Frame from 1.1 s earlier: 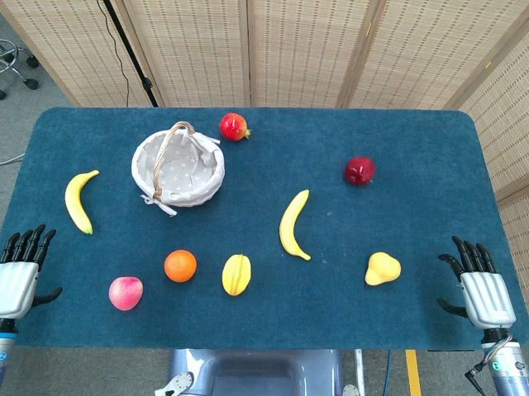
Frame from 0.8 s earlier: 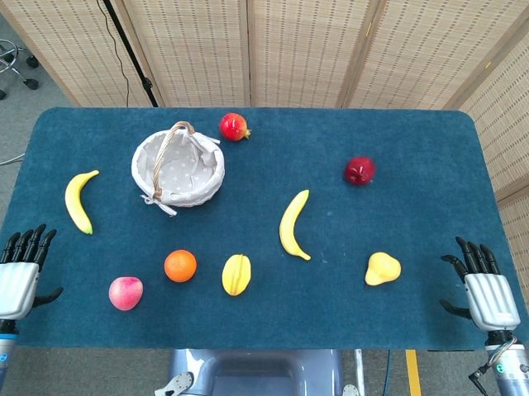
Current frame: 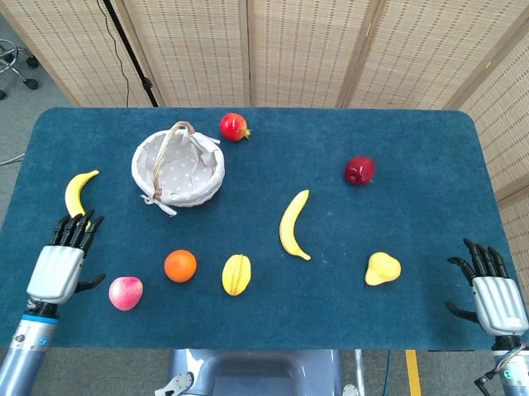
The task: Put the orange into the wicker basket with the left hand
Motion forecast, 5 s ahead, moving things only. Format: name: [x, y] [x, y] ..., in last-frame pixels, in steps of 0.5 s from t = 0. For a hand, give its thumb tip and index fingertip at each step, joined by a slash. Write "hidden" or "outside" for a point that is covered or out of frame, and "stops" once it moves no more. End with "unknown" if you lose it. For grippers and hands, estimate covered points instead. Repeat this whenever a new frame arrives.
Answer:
orange: [180, 266] [180, 266] [180, 266] [182, 255] [169, 248] [139, 239] [74, 224] [67, 191] [98, 163] [126, 155] [147, 162]
left robot hand: [105, 275]/[103, 216] [152, 279]/[159, 222] [173, 280]/[182, 227] [182, 271]/[189, 224] [170, 264]/[172, 230] [142, 257]/[140, 220] [81, 242]/[70, 202] [75, 209]/[63, 172] [104, 179]/[95, 143] [131, 171]/[125, 136] [133, 181]/[132, 125]
right robot hand: [446, 303]/[448, 260] [452, 300]/[456, 257] [455, 299]/[460, 256] [453, 300]/[458, 256] [451, 301]/[456, 258] [449, 302]/[454, 258] [452, 301]/[457, 258] [454, 301]/[459, 258] [455, 303]/[459, 259] [455, 303]/[460, 260] [451, 305]/[455, 263]

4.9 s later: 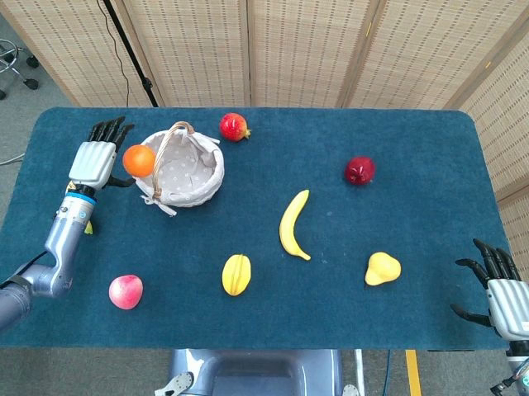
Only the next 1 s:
orange: [139, 161] [178, 165] [176, 163]
left robot hand: [135, 180]/[134, 125] [128, 184]/[126, 125] [41, 261]/[17, 197]

